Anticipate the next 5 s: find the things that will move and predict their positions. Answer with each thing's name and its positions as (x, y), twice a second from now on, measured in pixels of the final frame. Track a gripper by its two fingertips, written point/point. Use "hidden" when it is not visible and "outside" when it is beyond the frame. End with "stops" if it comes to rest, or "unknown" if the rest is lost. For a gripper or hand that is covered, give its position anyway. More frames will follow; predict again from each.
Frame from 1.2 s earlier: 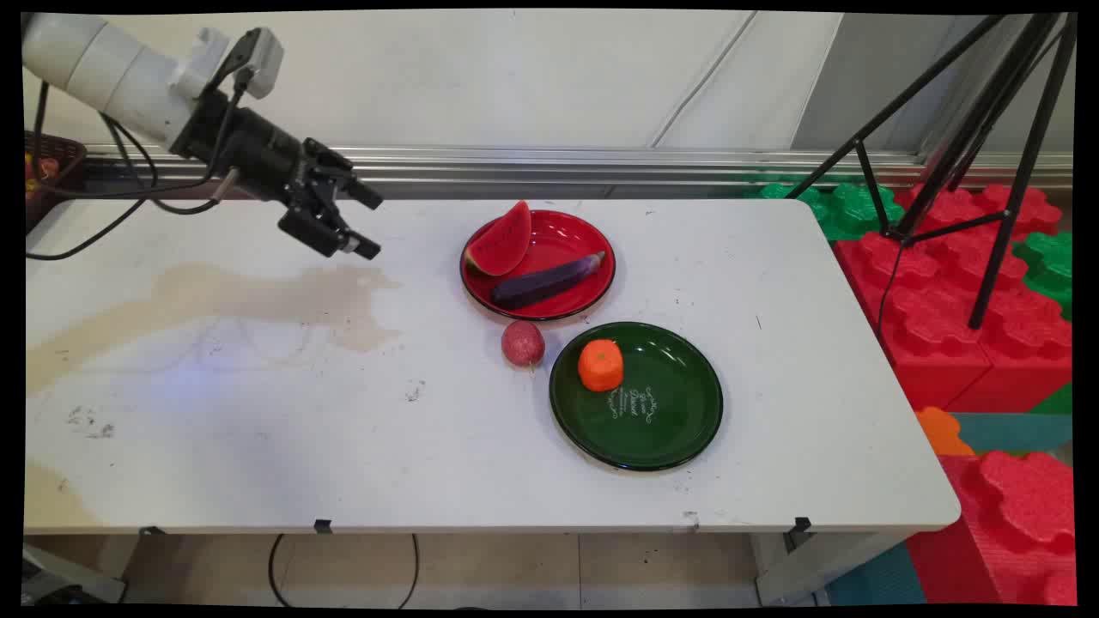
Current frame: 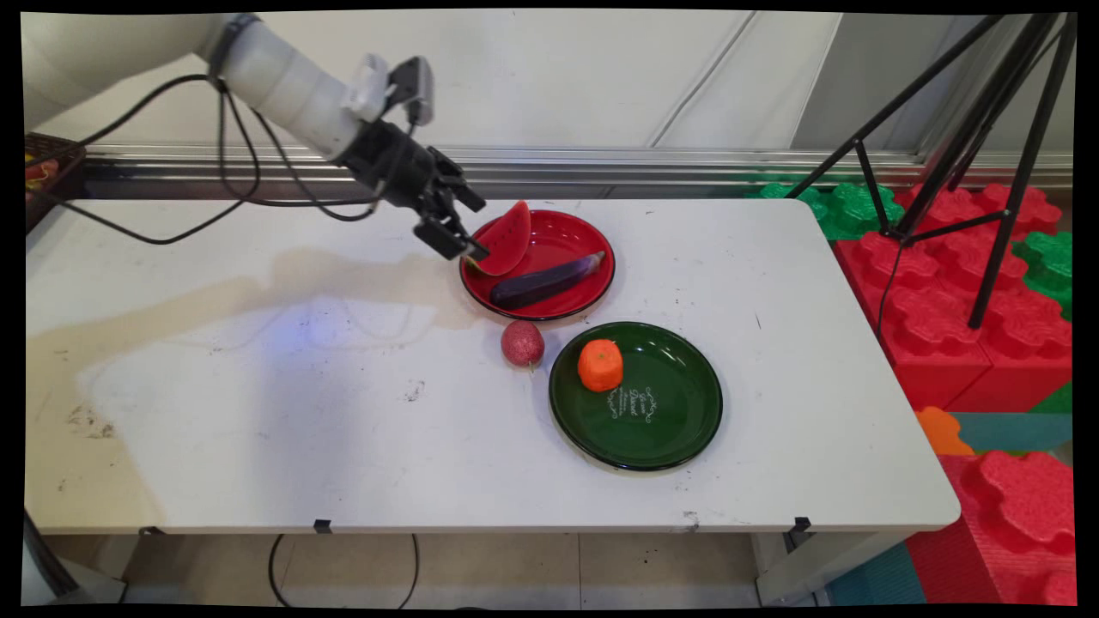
purple eggplant: (546, 280) (546, 280) (546, 280) (546, 280) (546, 280) (545, 280) (544, 280) (545, 276) (546, 273) (532, 260) (518, 247)
black robot gripper: (484, 256)/(483, 204) (513, 269)/(509, 220) (534, 280)/(531, 235) (543, 289)/(542, 247) (551, 295)/(549, 255) (555, 295)/(552, 261) (556, 292)/(553, 268) (555, 287)/(552, 265) (555, 282)/(551, 263) (540, 268)/(539, 250) (525, 254)/(527, 237)

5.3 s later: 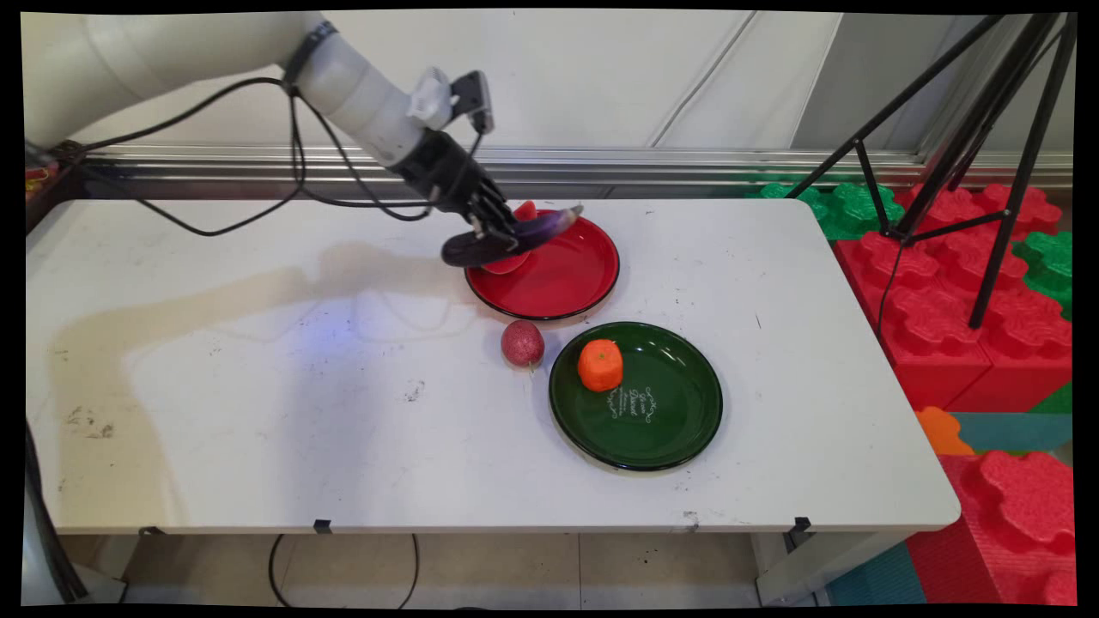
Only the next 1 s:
purple eggplant: (508, 239) (461, 245) (413, 265)
black robot gripper: (515, 245)/(519, 228) (466, 253)/(472, 236) (418, 276)/(425, 257)

